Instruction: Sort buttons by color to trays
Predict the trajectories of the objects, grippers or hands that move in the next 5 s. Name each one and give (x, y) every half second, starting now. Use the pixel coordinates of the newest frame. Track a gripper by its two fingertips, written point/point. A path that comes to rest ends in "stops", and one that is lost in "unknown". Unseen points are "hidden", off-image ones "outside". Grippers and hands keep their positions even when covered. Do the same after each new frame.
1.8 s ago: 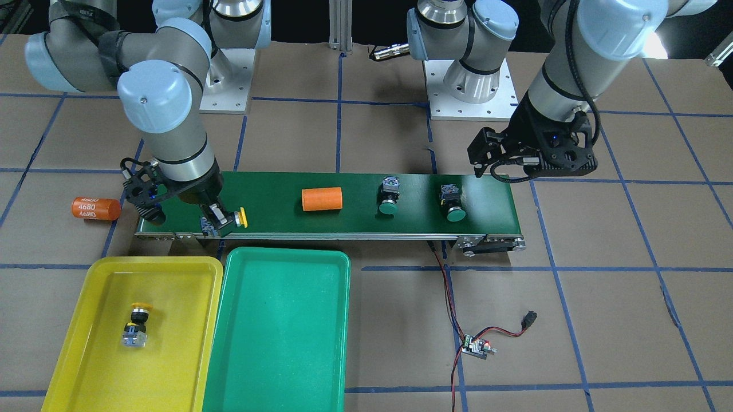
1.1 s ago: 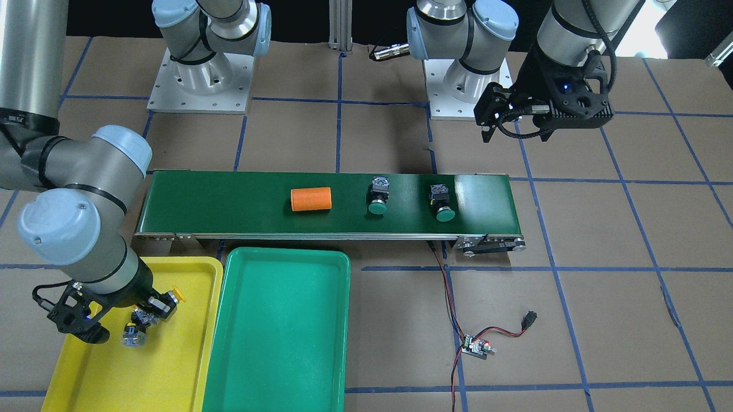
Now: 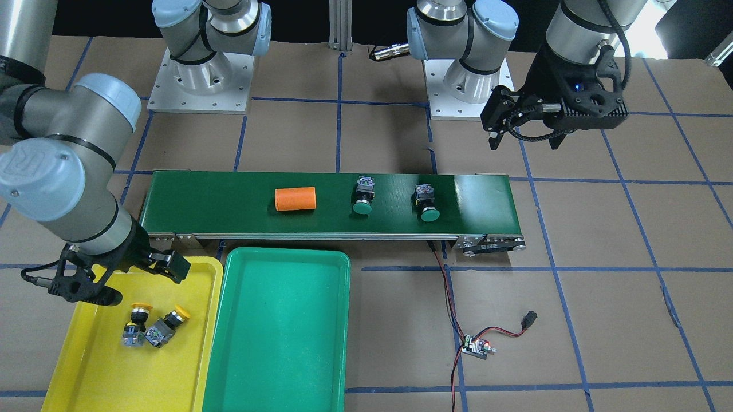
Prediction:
plain orange cylinder: (295, 199) (285, 199) (279, 199) (272, 199) (265, 199) (257, 198) (249, 198) (242, 198) (235, 198) (228, 198) (221, 198)
green push button: (363, 196) (354, 196) (347, 196) (341, 196) (334, 196) (327, 196) (319, 196) (312, 196) (305, 196) (299, 196) (293, 196)
green push button: (426, 203) (417, 203) (410, 203) (404, 203) (397, 203) (390, 203) (383, 203) (376, 203) (369, 203) (363, 203) (357, 203)
robot's left gripper: (549, 146)/(494, 146) (549, 146)/(495, 146) (550, 146)/(495, 146) (550, 146)/(495, 146) (550, 146)/(495, 146) (547, 146)/(493, 146) (538, 146)/(484, 145) (531, 148)/(477, 144) (527, 149)/(474, 144) (527, 146)/(474, 143) (530, 143)/(478, 142)
robot's right gripper: (179, 251)/(129, 242) (180, 183)/(124, 178) (209, 181)/(154, 178) (201, 182)/(147, 179) (209, 177)/(156, 175) (210, 172)/(157, 170) (217, 169)/(166, 167) (224, 170)/(174, 169) (256, 192)/(207, 193) (290, 196)/(246, 193) (294, 191)/(252, 187)

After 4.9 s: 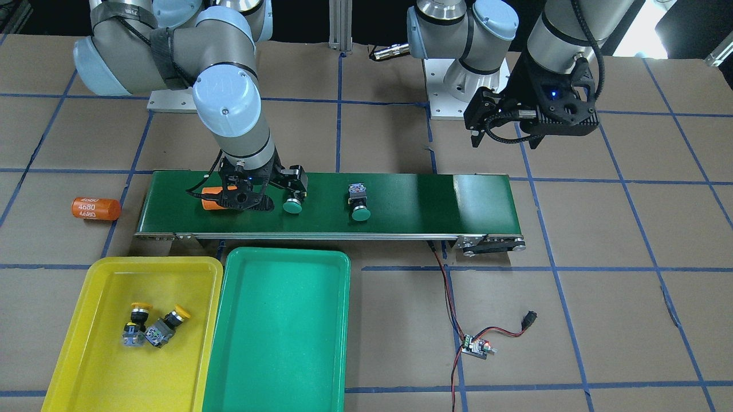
plain orange cylinder: (222, 198) (214, 198) (206, 198) (199, 198) (194, 197) (183, 197) (173, 197) (166, 196) (159, 196) (149, 196) (131, 209)
green push button: (294, 196) (287, 196) (279, 197) (272, 197) (269, 198) hidden hidden hidden (258, 295) stops
green push button: (359, 203) (350, 203) (341, 203) (334, 203) (329, 203) (320, 202) (311, 201) (304, 201) (297, 201) (288, 201) (279, 202)
robot's right gripper: (293, 191)/(252, 187) (297, 193)/(256, 188) (297, 195)/(258, 191) (283, 197)/(266, 195) (272, 209)/(254, 206) (266, 263)/(247, 260) (265, 291)/(240, 288) (265, 262)/(219, 255) (274, 197)/(230, 192) (293, 187)/(251, 185) (306, 190)/(266, 190)

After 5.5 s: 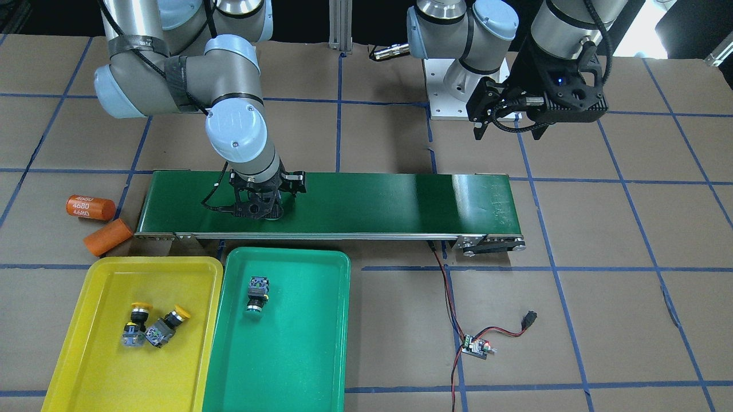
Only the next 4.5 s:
green push button: (271, 203) (265, 213) (265, 242) (277, 301) (287, 320) stops
robot's right gripper: (295, 192)/(258, 191) (276, 197)/(258, 196) (277, 232)/(258, 232) (292, 292)/(271, 292) (303, 301)/(264, 301) (285, 258)/(235, 257) (230, 148)/(175, 148) (197, 119)/(145, 114) (189, 116)/(135, 110) (195, 128)/(140, 124)

